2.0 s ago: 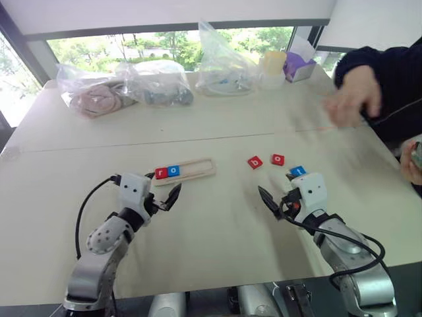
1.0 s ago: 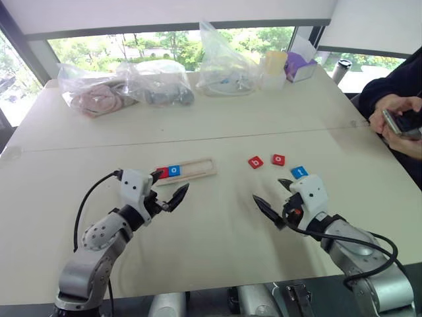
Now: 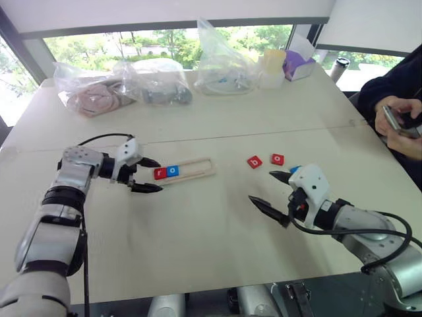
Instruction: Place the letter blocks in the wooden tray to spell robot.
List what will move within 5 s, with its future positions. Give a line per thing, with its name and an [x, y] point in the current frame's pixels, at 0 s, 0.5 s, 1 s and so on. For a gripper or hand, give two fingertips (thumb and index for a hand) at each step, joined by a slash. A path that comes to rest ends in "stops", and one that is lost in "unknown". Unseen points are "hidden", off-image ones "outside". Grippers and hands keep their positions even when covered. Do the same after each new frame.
wooden tray: [185, 172] [185, 172] [184, 172] [184, 172] [195, 182] [218, 201] [212, 202] [206, 203] [204, 204] [207, 203] [207, 203]
red letter r block: [162, 173] [162, 173] [161, 173] [160, 174] [171, 182] [194, 199] [188, 202] [181, 204] [179, 205] [182, 203] [182, 203]
blue letter o block: [173, 171] [173, 171] [173, 171] [173, 172] [184, 181] [208, 199] [201, 201] [195, 202] [192, 203] [196, 202] [196, 202]
red letter b block: [255, 162] [255, 162] [255, 163] [253, 163] [258, 164] [260, 166] [253, 165] [246, 165] [243, 164] [246, 164] [254, 169]
red letter o block: [278, 160] [278, 160] [278, 160] [276, 160] [280, 162] [284, 164] [276, 163] [268, 161] [263, 160] hidden hidden
blue letter t block: [298, 172] [298, 172] [297, 173] [296, 173] hidden hidden hidden hidden hidden [289, 173] [289, 173]
smartphone: [404, 122] [403, 124] [399, 124] [397, 123] [407, 124] [407, 127] [396, 123] [384, 119] [380, 118] [387, 120] [387, 120]
left gripper: [162, 166]/[164, 189] [163, 164]/[166, 187] [162, 165]/[165, 187] [161, 167]/[165, 188] [173, 174]/[174, 195] [196, 190]/[196, 214] [178, 195]/[180, 221] [160, 201]/[164, 228] [149, 201]/[156, 227] [164, 191]/[173, 219] [170, 189]/[178, 218]
right gripper: [248, 195]/[268, 172] [248, 197]/[269, 174] [247, 196]/[268, 174] [246, 197]/[267, 174] [245, 195]/[267, 172] [244, 197]/[266, 174] [244, 189]/[266, 169] [243, 181]/[267, 164] [236, 173]/[260, 158] [231, 171]/[252, 159] [241, 171]/[259, 164]
human hand on the left: [414, 116]/[398, 115] [414, 120]/[398, 118] [416, 116]/[395, 117] [415, 111]/[392, 118] [416, 115]/[404, 118] [413, 120]/[404, 120] [405, 114]/[392, 117] [397, 109]/[380, 115] [394, 111]/[378, 114] [400, 117]/[385, 117] [400, 116]/[385, 118]
human hand on the right: [421, 129]/[381, 118] [421, 132]/[381, 118] [419, 133]/[378, 118] [418, 132]/[375, 117] [421, 137]/[387, 120] [421, 141]/[387, 120] [414, 135]/[376, 117] [406, 128]/[365, 113] [405, 125]/[362, 112] [411, 129]/[368, 115] [411, 129]/[368, 115]

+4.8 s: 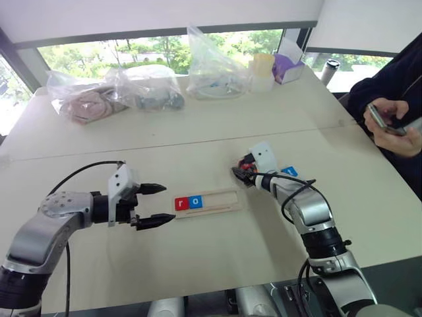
red letter b block: [246, 165] [265, 176] [267, 189] [267, 196] [268, 197] [266, 196] [250, 197] [227, 197] [212, 197] stops
left gripper: [167, 189]/[176, 216] [174, 190]/[181, 220] [180, 183]/[185, 213] [183, 180]/[188, 211] [183, 179]/[189, 209] [183, 179]/[189, 209] [181, 182]/[186, 213] [177, 188]/[183, 220] [176, 191]/[181, 224] [177, 190]/[183, 223] [179, 189]/[185, 221]
right gripper: [231, 168]/[251, 160] [256, 176]/[270, 169] [259, 189]/[272, 182] [258, 194]/[275, 177] [265, 203]/[274, 178] [267, 206]/[269, 187] [251, 204]/[252, 189] [228, 204]/[229, 189] [215, 203]/[215, 189] [213, 208]/[212, 187] [212, 213]/[211, 184]

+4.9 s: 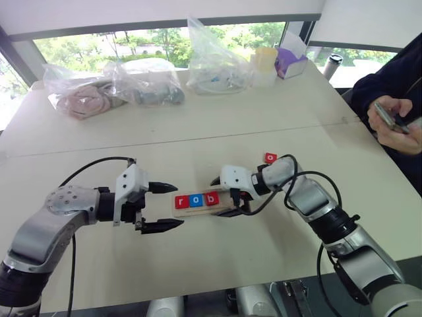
red letter o block: [270, 158] [270, 158] [270, 158] hidden hidden [271, 158] [267, 160] [263, 173] [267, 194] [268, 193] [267, 189]
left gripper: [179, 189]/[185, 221] [179, 188]/[185, 221] [179, 188]/[185, 220] [180, 188]/[186, 219] [183, 187]/[189, 219] [186, 186]/[192, 218] [186, 185]/[193, 216] [187, 186]/[193, 217] [189, 186]/[194, 219] [190, 184]/[196, 216] [190, 183]/[196, 215]
right gripper: [211, 214]/[210, 185] [215, 208]/[214, 178] [218, 202]/[219, 171] [223, 192]/[226, 161] [243, 170]/[255, 149] [258, 152]/[281, 146] [255, 158]/[275, 154] [254, 174]/[270, 169] [253, 192]/[275, 184] [260, 205]/[271, 183] [268, 214]/[269, 184]

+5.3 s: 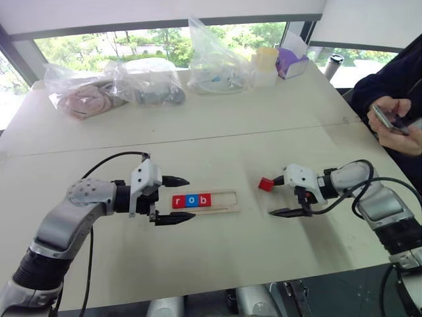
red letter o block: [266, 184] [262, 193] [257, 190] [251, 186] [244, 183] [227, 198] [222, 199] [219, 197] stops
right gripper: [268, 213]/[270, 182] [263, 221]/[260, 188] [258, 211]/[255, 183] [250, 201]/[249, 179] [242, 191]/[243, 176] [226, 205]/[226, 190] [221, 205]/[221, 191] [216, 209]/[215, 186] [217, 209]/[216, 179] [216, 182]/[222, 155] [264, 158]/[286, 142]

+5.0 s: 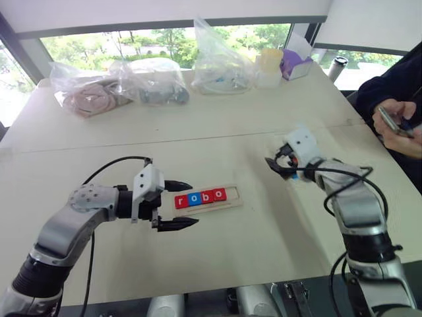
blue letter t block: [295, 172] [295, 172] [295, 172] [288, 179] [279, 189] [272, 194] [268, 194] [265, 193] [254, 191] [241, 191] [236, 192]
right gripper: [264, 158]/[286, 142] [275, 166]/[294, 153] [285, 174]/[303, 163] [276, 181]/[293, 170] [262, 191]/[283, 176] [260, 196]/[278, 176] [262, 197]/[272, 180] [263, 199]/[267, 183] [257, 199]/[255, 184] [243, 198]/[241, 183] [239, 199]/[236, 184]

